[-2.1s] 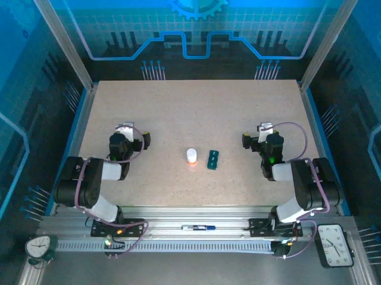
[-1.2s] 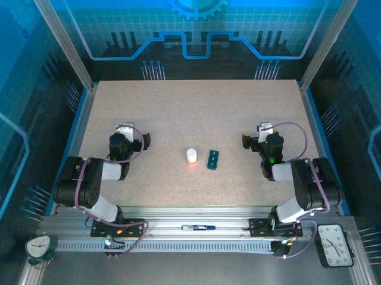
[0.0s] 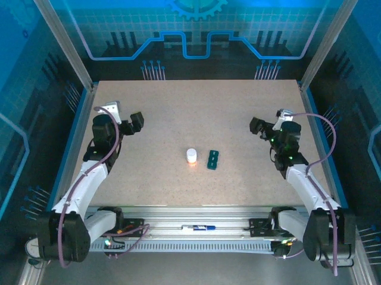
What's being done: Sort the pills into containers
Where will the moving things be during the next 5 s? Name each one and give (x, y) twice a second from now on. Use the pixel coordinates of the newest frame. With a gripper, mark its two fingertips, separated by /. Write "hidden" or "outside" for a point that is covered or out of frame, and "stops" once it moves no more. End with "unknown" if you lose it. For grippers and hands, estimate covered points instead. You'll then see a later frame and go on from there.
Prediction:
teal pill organizer: (213, 160) (213, 160) (213, 160) (214, 160) (217, 159) (218, 159) (217, 159) (217, 159) (216, 158) (215, 153) (211, 132)
robot's left gripper: (117, 117)/(138, 114) (124, 120)/(143, 114) (134, 133)/(151, 126) (134, 134)/(152, 126) (136, 134)/(153, 127) (138, 136)/(155, 128) (139, 137)/(155, 128) (137, 138)/(154, 128) (137, 138)/(154, 129) (141, 138)/(156, 128) (169, 117)/(182, 108)
robot's right gripper: (255, 118)/(274, 123) (224, 142)/(242, 143) (208, 151)/(227, 148) (204, 160)/(223, 155) (212, 162)/(232, 157) (217, 156)/(236, 152) (215, 160)/(231, 155) (214, 166)/(227, 161) (216, 165)/(225, 162) (215, 160)/(222, 157) (209, 138)/(216, 135)

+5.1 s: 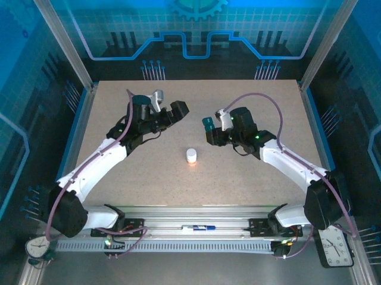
teal pill organizer: (210, 128) (206, 126) (204, 126) (203, 126) (202, 127) (201, 128) (201, 128) (201, 128) (200, 130) (200, 132) (204, 137)
robot's left gripper: (176, 118)/(188, 109) (190, 120)/(201, 110) (194, 121)/(206, 112) (197, 123)/(208, 113) (197, 123)/(209, 114) (199, 120)/(210, 111) (194, 124)/(206, 114) (195, 124)/(207, 114) (195, 124)/(207, 114) (200, 124)/(211, 114) (182, 118)/(194, 107)
robot's right gripper: (207, 135)/(213, 133) (203, 134)/(209, 133) (201, 134)/(207, 132) (199, 134)/(205, 133) (198, 135)/(204, 134) (197, 136)/(203, 135) (199, 136)/(204, 135) (197, 136)/(203, 135) (196, 138)/(202, 137) (196, 138)/(201, 137) (202, 145)/(207, 144)

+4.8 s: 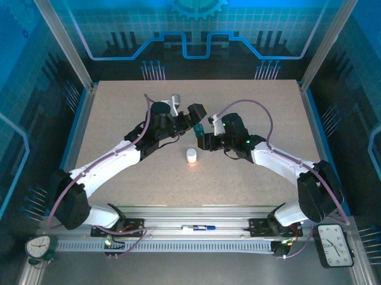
teal pill organizer: (201, 133) (210, 143) (205, 165) (193, 175) (191, 164) (195, 160) (193, 163) (191, 167) stops
orange pill bottle with white cap: (192, 157) (192, 157) (192, 157) (192, 157) hidden hidden hidden hidden (198, 149) stops
robot's left gripper: (194, 121)/(206, 111) (175, 124)/(189, 115) (162, 127)/(176, 117) (157, 129)/(171, 118) (157, 130)/(171, 119) stops
robot's right gripper: (197, 141)/(203, 140) (207, 150)/(213, 149) (204, 174)/(210, 170) (196, 183)/(200, 178) (193, 172)/(198, 167) (196, 170)/(201, 166) (196, 169)/(200, 164) (193, 175)/(197, 170) (192, 179)/(199, 169) (200, 177)/(209, 168) (207, 169)/(217, 161)

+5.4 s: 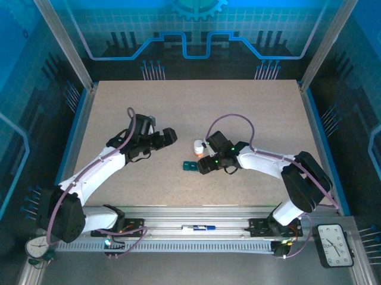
robot's left gripper: (157, 145)/(174, 137) (157, 158)/(177, 155) (161, 167)/(181, 169) (161, 170)/(181, 174) (161, 167)/(181, 170) (163, 161)/(183, 164) (163, 155)/(183, 157) (165, 154)/(185, 156) (167, 154)/(187, 156) (166, 145)/(186, 146) (157, 123)/(179, 122)
robot's right gripper: (202, 167)/(216, 162) (200, 166)/(215, 162) (199, 165)/(214, 162) (199, 165)/(213, 162) (199, 165)/(213, 162) (199, 165)/(212, 162) (198, 165)/(211, 161) (198, 165)/(211, 161) (198, 164)/(211, 161) (204, 154)/(218, 150) (210, 145)/(225, 143)

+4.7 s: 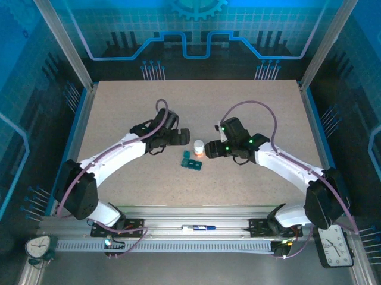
orange pill bottle with white cap: (199, 148) (199, 148) (199, 148) (199, 148) (199, 148) (199, 148) (199, 148) (200, 148) (200, 148) (199, 148) (212, 128)
robot's left gripper: (164, 137)/(185, 137) (150, 118)/(172, 116) (148, 113)/(168, 109) (156, 107)/(174, 99) (163, 114)/(179, 106) (163, 114)/(178, 106) (163, 114)/(178, 106) (163, 114)/(179, 106) (163, 114)/(179, 106) (163, 114)/(179, 106) (168, 108)/(183, 103)
robot's right gripper: (208, 150)/(224, 147) (209, 143)/(225, 140) (209, 131)/(224, 129) (205, 130)/(221, 128) (194, 141)/(209, 137) (194, 144)/(208, 140) (194, 147)/(206, 143) (194, 147)/(204, 143) (194, 147)/(204, 144) (195, 146)/(202, 144) (208, 125)/(216, 124)

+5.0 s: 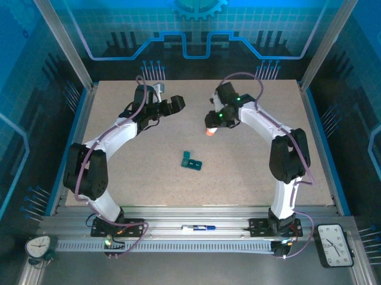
orange pill bottle with white cap: (212, 128) (217, 110) (211, 113) (203, 119) stops
robot's left gripper: (168, 108)/(183, 103) (192, 110)/(206, 117) (192, 116)/(204, 128) (195, 118)/(205, 130) (196, 120)/(204, 130) (196, 121)/(204, 131) (197, 122)/(203, 130) stops
robot's right gripper: (208, 125)/(216, 125) (215, 105)/(222, 105) (209, 108)/(215, 109) (201, 115)/(207, 115) (199, 119)/(204, 120) (198, 118)/(203, 119) (196, 121)/(201, 121) (197, 119)/(202, 121) (199, 116)/(204, 119) (213, 104)/(221, 110) (205, 106)/(215, 113)

